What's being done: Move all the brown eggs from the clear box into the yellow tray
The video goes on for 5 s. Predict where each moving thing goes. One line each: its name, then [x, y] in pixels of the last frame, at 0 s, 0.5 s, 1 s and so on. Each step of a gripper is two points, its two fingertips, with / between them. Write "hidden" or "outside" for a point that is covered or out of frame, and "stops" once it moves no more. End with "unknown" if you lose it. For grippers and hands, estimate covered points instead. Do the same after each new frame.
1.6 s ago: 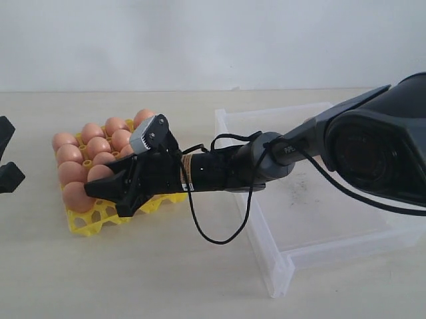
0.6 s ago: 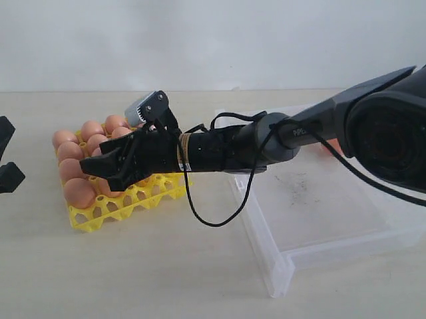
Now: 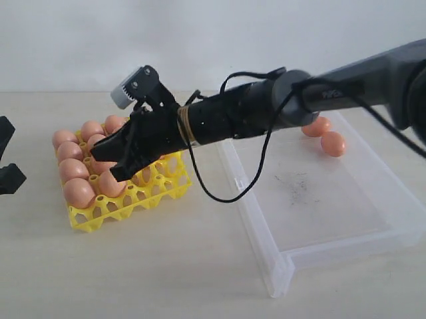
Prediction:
robot's right gripper: [95, 151]/[95, 151] [260, 97]/[260, 97] [332, 84]/[332, 84] [281, 89]/[281, 89] [384, 32]/[384, 32] outside [356, 101]/[359, 101] [310, 126]/[335, 119] [323, 140]/[349, 132] [316, 155]/[341, 149] [309, 145]/[331, 144]

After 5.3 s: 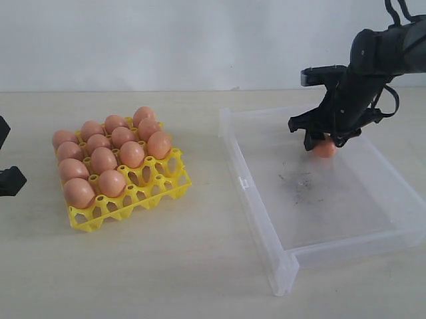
brown egg: [324, 146] [280, 120] [207, 127] [158, 151] hidden [219, 78] [149, 126] [141, 150] [132, 155] [123, 162] [127, 164]
brown egg: hidden [320, 126] [320, 126] hidden [320, 126] [320, 126] [320, 126] [320, 126] [319, 127] [320, 132] [327, 139]
robot's right gripper: [309, 147]/[330, 144] [258, 109]/[276, 109] [190, 135]/[200, 123] [113, 133]/[125, 122] [220, 118]/[240, 102] [205, 78]/[230, 63] [123, 134]/[141, 117] [129, 151]/[144, 140] [125, 155]/[140, 146] [114, 168]/[129, 158] [122, 163]/[138, 155]

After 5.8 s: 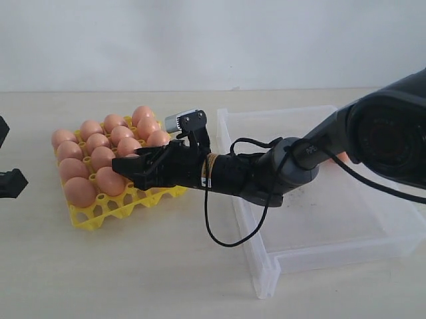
brown egg: [337, 151] [337, 151] [337, 151] [337, 151] [337, 151] [337, 151] [337, 151] [337, 151] [337, 151] [329, 149] [325, 146]
robot's right gripper: [116, 165]/[139, 155] [142, 131]/[166, 123] [215, 70]/[227, 68] [272, 70]/[272, 70] [259, 52]/[259, 52] outside outside [343, 129]/[343, 129] [302, 133]/[330, 129] [314, 151]/[343, 147] [310, 145]/[339, 143]

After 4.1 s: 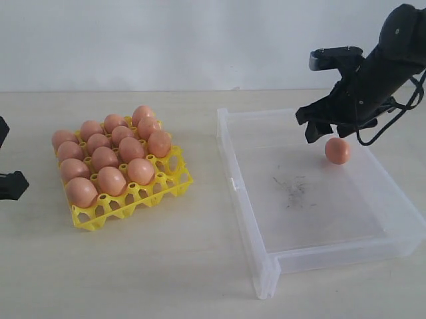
brown egg: [337, 151] [328, 149] [324, 146] [323, 153] [323, 160] [322, 167] [326, 167] [296, 134] [247, 112] hidden [357, 64]
robot's right gripper: [309, 138]/[337, 134] [313, 155]/[341, 151] [310, 144]/[339, 143] [307, 154]/[335, 151] [305, 155]/[330, 153] [310, 171]/[331, 162] [304, 166]/[334, 163] [282, 120]/[302, 119] [225, 115]/[238, 106] [241, 41]/[262, 30] [384, 50]/[416, 34]

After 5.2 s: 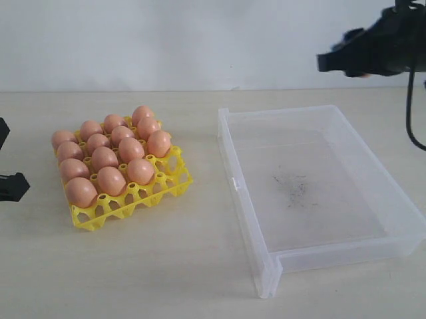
brown egg: [357, 64] [339, 85] [247, 60] [219, 92] [191, 124] [172, 143] [167, 144] [163, 148] [159, 150] [163, 154] [166, 156]
robot's right gripper: [336, 52]/[366, 43] [309, 79]/[336, 69] [222, 63]/[249, 53] [146, 112]/[165, 96] [158, 133]/[174, 124] [155, 135]/[171, 126] [155, 143]/[171, 133] [142, 151]/[158, 140] [148, 150]/[165, 141] [151, 148]/[169, 140] [145, 148]/[170, 137]

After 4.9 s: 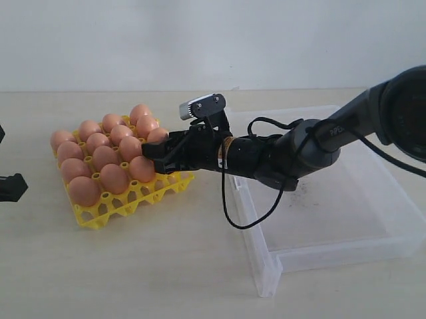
robot's left gripper: outside outside outside [28, 136]/[31, 136] [21, 130]/[24, 132] outside outside outside stops
robot's right gripper: [145, 150]/[170, 139] [163, 106]/[165, 104] [287, 41]/[287, 41] outside outside outside outside outside outside outside outside

